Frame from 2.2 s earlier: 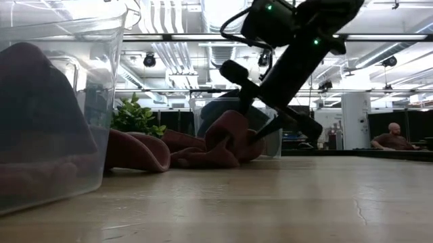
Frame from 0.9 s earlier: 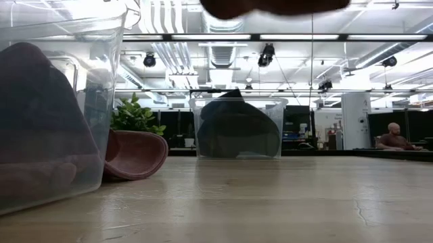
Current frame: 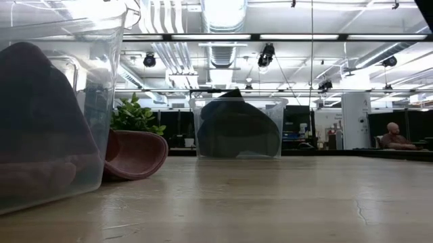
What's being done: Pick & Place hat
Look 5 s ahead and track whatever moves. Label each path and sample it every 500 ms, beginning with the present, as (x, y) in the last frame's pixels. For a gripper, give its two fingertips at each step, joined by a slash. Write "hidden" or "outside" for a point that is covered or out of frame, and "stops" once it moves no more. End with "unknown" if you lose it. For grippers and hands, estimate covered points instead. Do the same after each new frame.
dusty pink cloth hat: hidden hidden hidden hidden hidden hidden hidden (42, 28) (37, 41) (35, 52) (33, 62)
robot's right gripper: outside outside outside outside outside outside outside outside outside/(238, 2) outside/(242, 16) (230, 41)/(230, 54)

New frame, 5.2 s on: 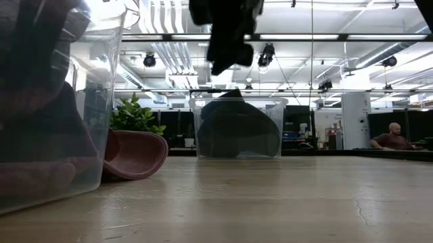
dusty pink baseball cap: (110, 154) (110, 154) (110, 154) (110, 152) (110, 150) (104, 110) (107, 70) (115, 38) hidden hidden hidden
robot's right gripper: (211, 60)/(215, 73) (182, 103)/(192, 116) (161, 132)/(172, 143) (147, 131)/(158, 143) (147, 146)/(148, 147) (129, 87)/(129, 88) (149, 60)/(149, 60) (164, 32)/(164, 32) outside outside outside

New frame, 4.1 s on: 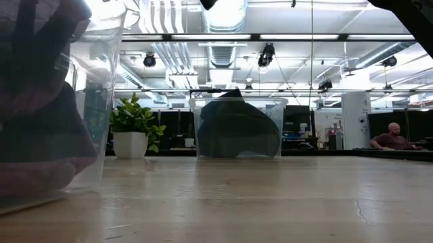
robot's right gripper: outside outside outside outside outside outside outside outside (244, 3)/(249, 9) (239, 14)/(242, 17) (237, 19)/(239, 22)

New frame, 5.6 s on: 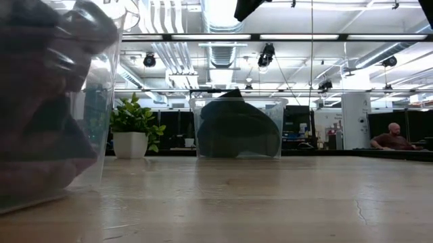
dusty pink cloth hat: (32, 96) (32, 105) stops
robot's left gripper: outside outside outside outside outside outside outside outside (74, 4)/(72, 3) (80, 19)/(79, 17) (97, 46)/(96, 45)
robot's right gripper: (237, 19)/(239, 22) (234, 21)/(237, 24) (236, 27)/(239, 29) (235, 26)/(238, 29) (190, 2)/(190, 2) (178, 8)/(178, 8) (252, 22)/(252, 22) outside (324, 12)/(324, 12) (335, 26)/(335, 26) (335, 49)/(335, 49)

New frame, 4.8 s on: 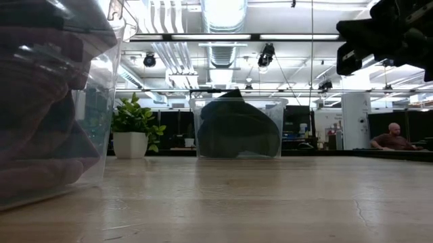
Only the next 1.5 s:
robot's left gripper: (87, 31)/(86, 30) (97, 40)/(96, 39) (97, 41)/(96, 40) (100, 51)/(99, 50)
robot's right gripper: (335, 27)/(335, 27) (334, 50)/(334, 50) (346, 42)/(346, 42) (342, 56)/(342, 56)

